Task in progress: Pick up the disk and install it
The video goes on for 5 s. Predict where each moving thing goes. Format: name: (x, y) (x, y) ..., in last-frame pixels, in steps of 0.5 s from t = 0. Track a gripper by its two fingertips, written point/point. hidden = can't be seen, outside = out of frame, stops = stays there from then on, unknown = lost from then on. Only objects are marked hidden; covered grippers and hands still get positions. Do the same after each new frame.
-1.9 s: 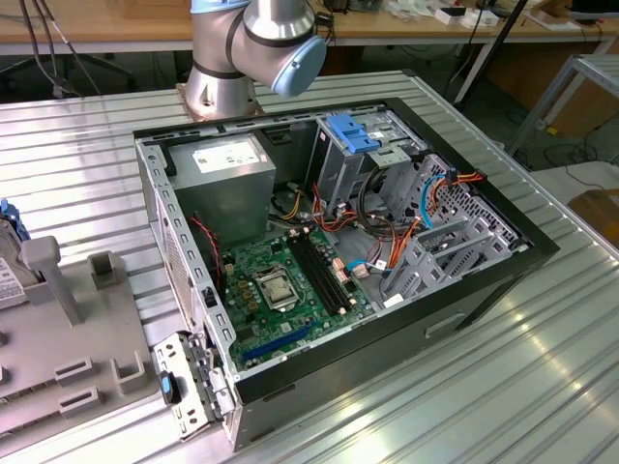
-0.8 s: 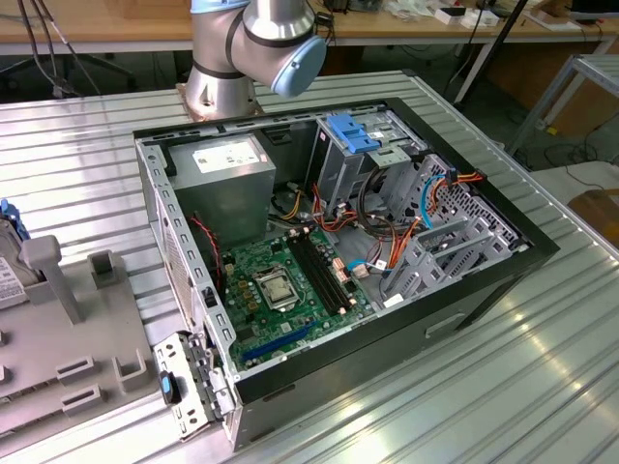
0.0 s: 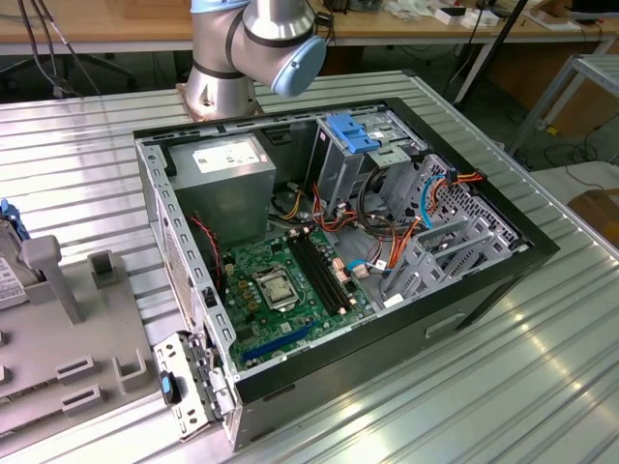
hard disk in blue caddy: (2, 260) (2, 258) (2, 255) (2, 253) (2, 250) (2, 247) (1, 243) (1, 240) (1, 237) (0, 234) (0, 227)

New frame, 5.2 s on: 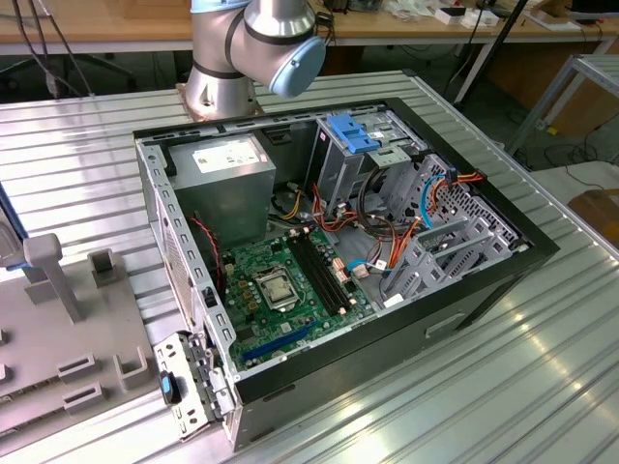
hard disk in blue caddy: (0, 224) (0, 215) (0, 206) (0, 199) hidden hidden hidden hidden hidden hidden hidden

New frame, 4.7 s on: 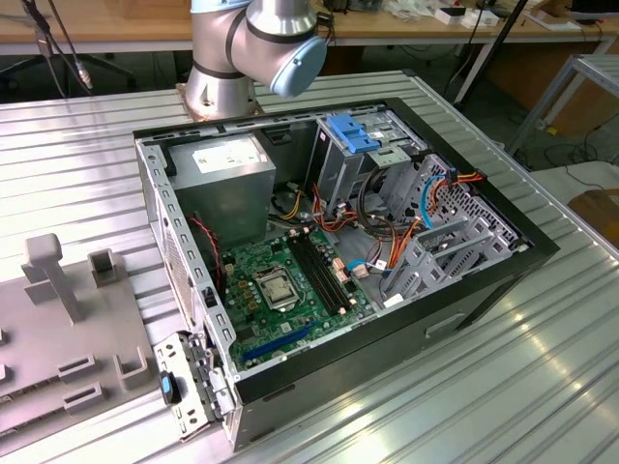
hard disk in blue caddy: hidden hidden (1, 86) (6, 81) (14, 79) (45, 77) (75, 75) (104, 73) (120, 75) (135, 76) (149, 77)
gripper: outside outside outside outside outside outside (28, 18)/(33, 35) (73, 19)/(79, 35) (86, 23)/(92, 38) (96, 27)/(101, 43) (117, 27)/(123, 42)

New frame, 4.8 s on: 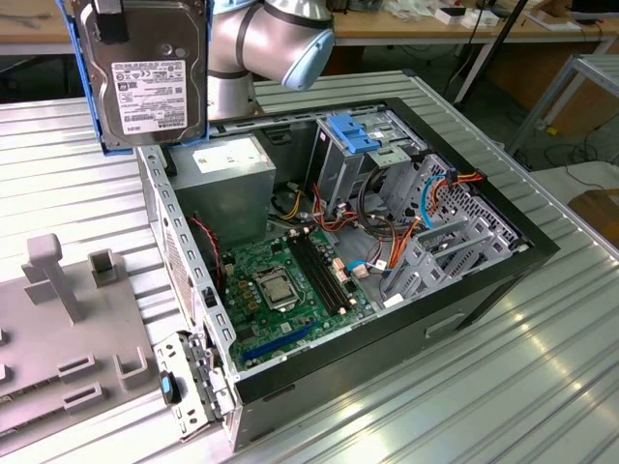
hard disk in blue caddy: (144, 76) (156, 77) (167, 79) (180, 82) (192, 85) (205, 88) (221, 91) (253, 93) (268, 99) (281, 110) (294, 123)
gripper: (113, 27)/(119, 42) (124, 28)/(130, 43) (150, 28)/(157, 43) (167, 30)/(175, 45) (174, 36)/(182, 51) (181, 42)/(189, 57) (200, 47)/(209, 62) (232, 51)/(242, 65) (243, 56)/(253, 71) (257, 69)/(268, 84) (268, 85)/(280, 101)

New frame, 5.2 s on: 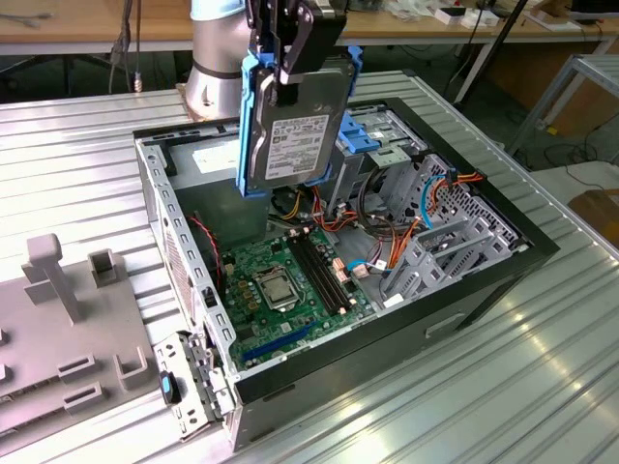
hard disk in blue caddy: (297, 126) (309, 128) (321, 129) (332, 130) stops
gripper: (276, 87)/(288, 103) (288, 90)/(300, 106) (301, 91)/(313, 107) (312, 94)/(325, 109) (317, 94)/(330, 109) stops

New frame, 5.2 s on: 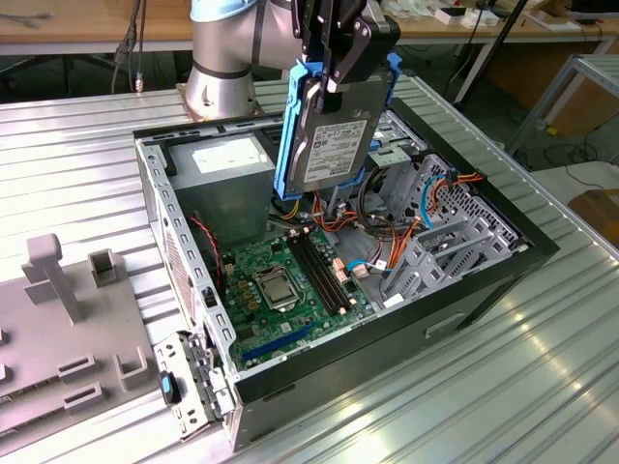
hard disk in blue caddy: (337, 130) (340, 131) (343, 132) (346, 133) (349, 134) (356, 129) (360, 127) (369, 127) (375, 131) (387, 140) (399, 149)
gripper: (317, 94)/(330, 109) (317, 93)/(330, 110) (318, 94)/(331, 111) (324, 100)/(338, 116) (331, 98)/(345, 115) (337, 89)/(352, 105) (342, 88)/(357, 104) (353, 88)/(367, 104) (359, 91)/(375, 107) (375, 102)/(392, 119) (387, 111)/(404, 128)

